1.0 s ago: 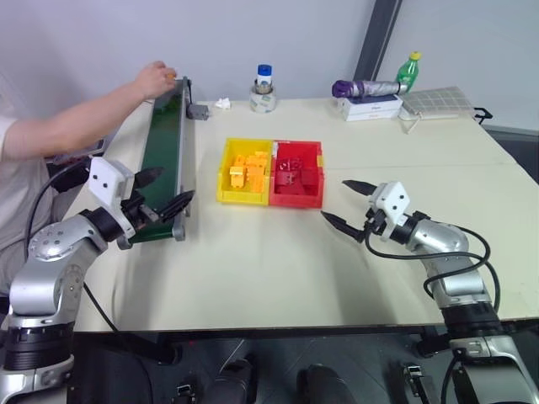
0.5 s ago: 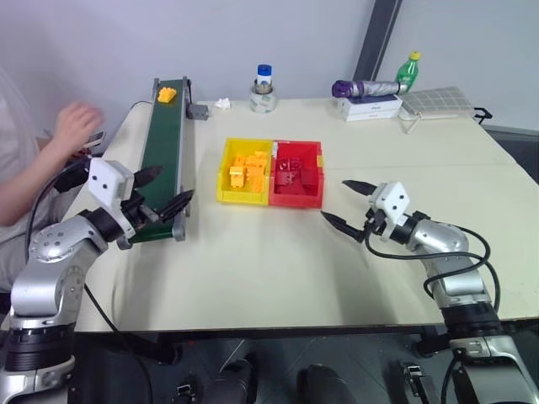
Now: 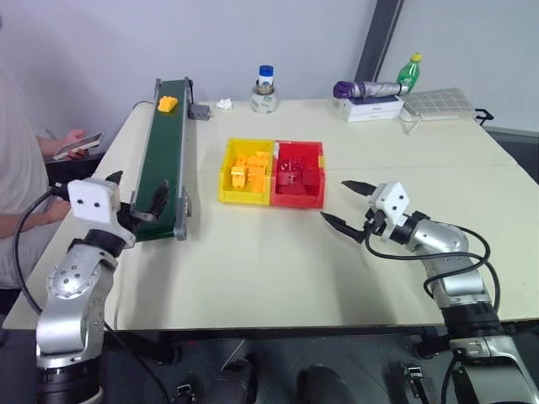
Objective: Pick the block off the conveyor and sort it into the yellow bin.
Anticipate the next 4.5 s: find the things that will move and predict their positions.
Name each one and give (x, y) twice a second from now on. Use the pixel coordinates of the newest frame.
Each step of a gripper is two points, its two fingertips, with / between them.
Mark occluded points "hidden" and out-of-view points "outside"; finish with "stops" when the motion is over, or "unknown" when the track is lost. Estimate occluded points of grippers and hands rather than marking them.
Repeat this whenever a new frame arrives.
yellow toy block: (168, 104) (168, 114) (166, 125) (164, 137) (161, 151) (157, 165) (153, 179) (149, 193) (175, 149) (239, 142)
left gripper: (122, 171)/(166, 179) (99, 196)/(146, 198) (99, 200)/(146, 201) (101, 197)/(146, 199) (103, 180)/(144, 186) (117, 166)/(150, 177) (132, 177)/(156, 185) (147, 187)/(163, 194) (172, 142)/(188, 149) (232, 138)/(248, 141)

